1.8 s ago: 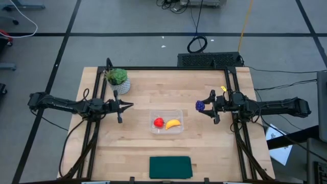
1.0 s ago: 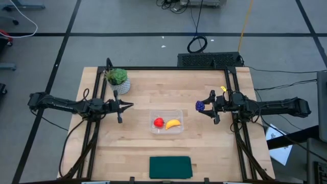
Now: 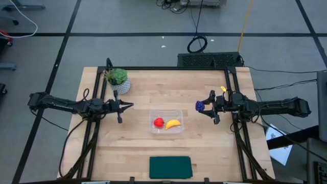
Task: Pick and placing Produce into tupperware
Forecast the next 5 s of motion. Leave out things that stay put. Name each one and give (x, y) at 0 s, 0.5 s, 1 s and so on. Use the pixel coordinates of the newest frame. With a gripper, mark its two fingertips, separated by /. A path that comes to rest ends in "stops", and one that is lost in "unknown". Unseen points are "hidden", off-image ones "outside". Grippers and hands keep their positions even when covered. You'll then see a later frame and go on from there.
purple toy grapes: (200, 106) (200, 106) (200, 105) (197, 104) (192, 103) (186, 103) (181, 104) (176, 105) (172, 106) (169, 106) (166, 110)
robot's right gripper: (198, 110)/(198, 104) (198, 110)/(198, 104) (199, 110)/(198, 103) (197, 108)/(196, 102) (189, 107)/(189, 101) (184, 109)/(183, 103) (181, 107)/(180, 101) (174, 110)/(173, 104) (172, 112)/(170, 106) (170, 111)/(169, 105) (168, 115)/(167, 109)

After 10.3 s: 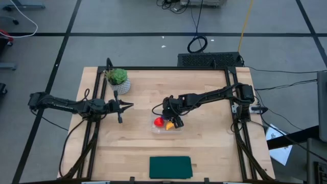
robot's right gripper: (168, 120)/(166, 114) (169, 121)/(166, 115) (168, 121)/(167, 115) (169, 120)/(168, 113) (168, 120)/(167, 114) (169, 121)/(168, 113) (167, 117)/(166, 109) (167, 114)/(166, 109) (166, 114)/(166, 114) (164, 115)/(164, 115) (167, 112)/(167, 112)

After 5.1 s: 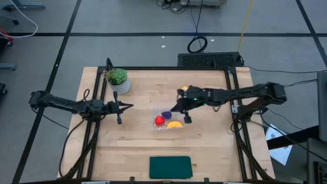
robot's left gripper: (133, 105)/(133, 105) (133, 105)/(133, 106) (133, 105)/(133, 106) (133, 105)/(133, 105) (133, 105)/(133, 106) (133, 105)/(133, 106) (133, 103)/(133, 103) (133, 103)/(133, 104) (130, 103)/(130, 104) (126, 104)/(127, 105) (127, 107)/(127, 108)
robot's right gripper: (170, 110)/(170, 110) (186, 102)/(186, 102) (194, 99)/(194, 99) (197, 96)/(197, 96) (199, 96)/(199, 96) (202, 95)/(202, 95) (203, 101)/(203, 101) (205, 103)/(205, 103) (208, 103)/(208, 103) stops

